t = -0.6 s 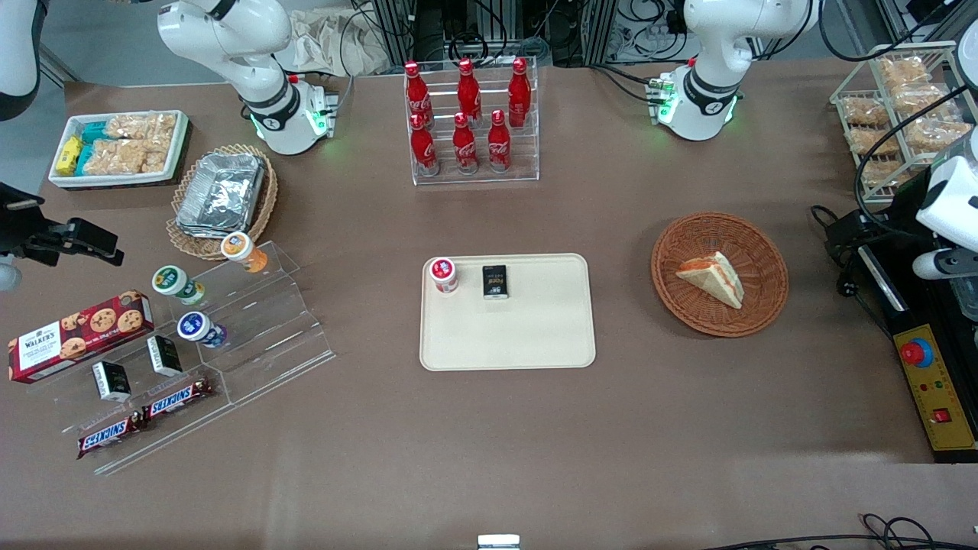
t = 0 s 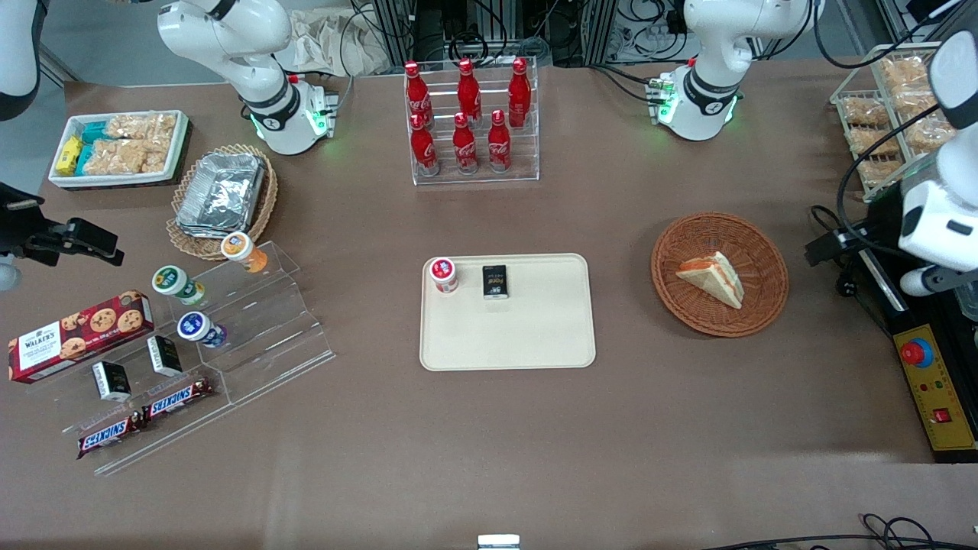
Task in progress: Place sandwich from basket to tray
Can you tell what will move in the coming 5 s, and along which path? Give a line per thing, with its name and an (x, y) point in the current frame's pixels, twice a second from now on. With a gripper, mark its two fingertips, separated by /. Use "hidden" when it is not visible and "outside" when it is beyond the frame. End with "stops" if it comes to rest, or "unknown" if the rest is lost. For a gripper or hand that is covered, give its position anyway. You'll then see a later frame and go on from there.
triangular sandwich: (712, 278) (712, 278) (712, 278) (712, 278) (714, 278) (727, 273) (755, 254) (672, 259) (611, 264) (575, 264) (562, 269)
gripper: (808, 264)/(861, 245) (754, 295)/(785, 258) (721, 294)/(743, 259) (712, 285)/(731, 251) (708, 279)/(723, 253) (728, 268)/(735, 257) (761, 245)/(769, 238) (663, 237)/(674, 234) (603, 245)/(614, 244) (569, 238)/(579, 239) (563, 244)/(572, 246)

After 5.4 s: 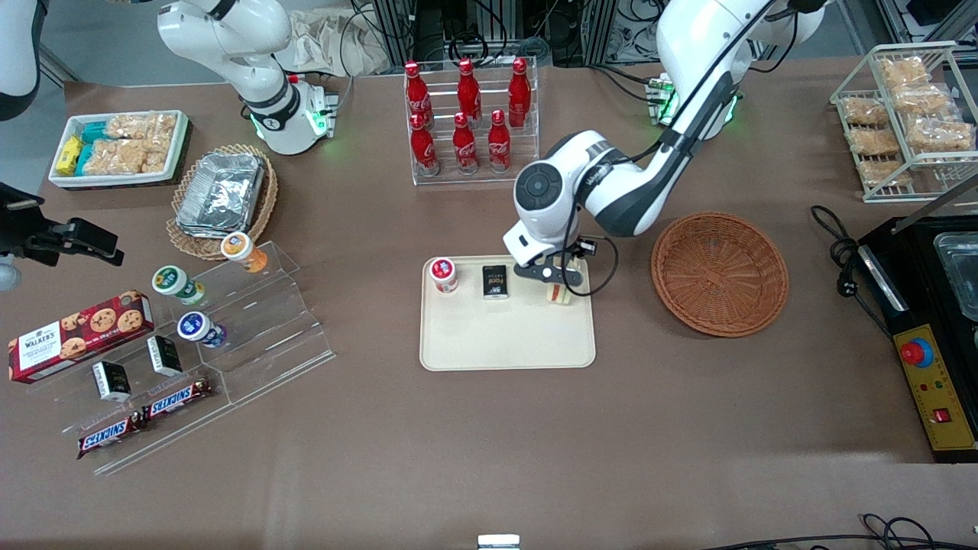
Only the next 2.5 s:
triangular sandwich: (561, 278) (576, 299) stops
gripper: (564, 257)/(572, 258) (575, 281)/(584, 282) (568, 289)/(577, 289) (557, 295)/(592, 295) (607, 285)/(657, 275) (747, 235)/(802, 226)

